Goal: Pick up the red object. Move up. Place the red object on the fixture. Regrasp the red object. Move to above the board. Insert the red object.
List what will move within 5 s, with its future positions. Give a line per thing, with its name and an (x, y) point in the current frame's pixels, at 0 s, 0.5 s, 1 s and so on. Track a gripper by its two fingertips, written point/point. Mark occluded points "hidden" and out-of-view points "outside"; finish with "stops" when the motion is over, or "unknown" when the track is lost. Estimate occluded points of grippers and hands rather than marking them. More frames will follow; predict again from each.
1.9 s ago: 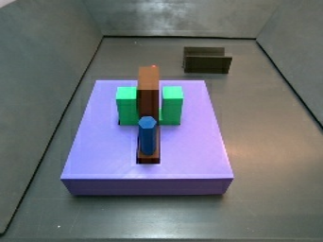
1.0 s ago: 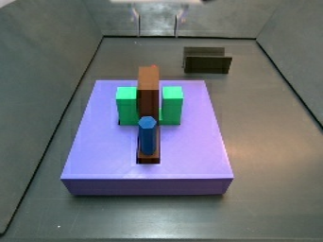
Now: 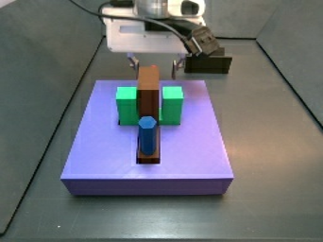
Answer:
red peg: (154, 77) (154, 77) (154, 77) (154, 77) (154, 76) (154, 69) (154, 58) (163, 45) (182, 37) (196, 33) (204, 37)
gripper: (173, 77)/(139, 76) (172, 85)/(140, 86) (163, 87)/(149, 87) (162, 88)/(148, 88) (162, 87)/(147, 87) (160, 85)/(146, 85) (162, 67)/(146, 67) (172, 51)/(157, 51) (189, 40)/(173, 40) (204, 36)/(188, 36) (212, 38)/(196, 39)

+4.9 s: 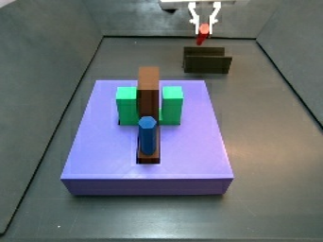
red peg: (202, 34) (208, 49) (209, 50) stops
gripper: (211, 35)/(195, 36) (217, 48)/(202, 49) (218, 52)/(204, 53) (227, 51)/(195, 54) (238, 32)/(203, 37) (248, 25)/(213, 33) (247, 31)/(213, 38) (250, 35)/(217, 40) (256, 35)/(221, 38) (250, 32)/(216, 33) (241, 32)/(208, 35)

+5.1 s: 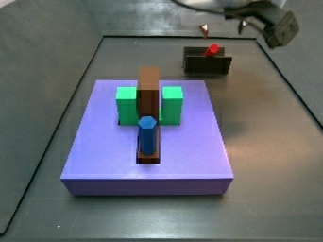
gripper: (239, 32)/(206, 36) (234, 37)/(201, 41) (229, 47)/(196, 50) (217, 52)/(203, 52) (218, 49)/(203, 49) (215, 50)/(201, 50) (214, 47)/(200, 46) outside outside outside outside

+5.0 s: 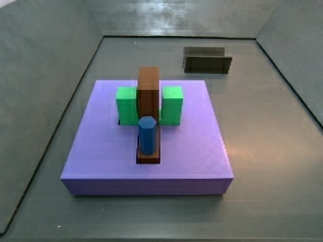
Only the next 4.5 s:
red peg: hidden hidden (148, 15) (149, 39) (150, 56) (149, 61) (152, 64) (152, 73) (152, 75) (152, 83)
gripper: outside outside outside (161, 34)/(137, 32) (160, 50)/(139, 48) (159, 55)/(139, 53) (164, 59)/(143, 57) (162, 68)/(143, 66) (162, 71)/(143, 69) (162, 79)/(143, 77)

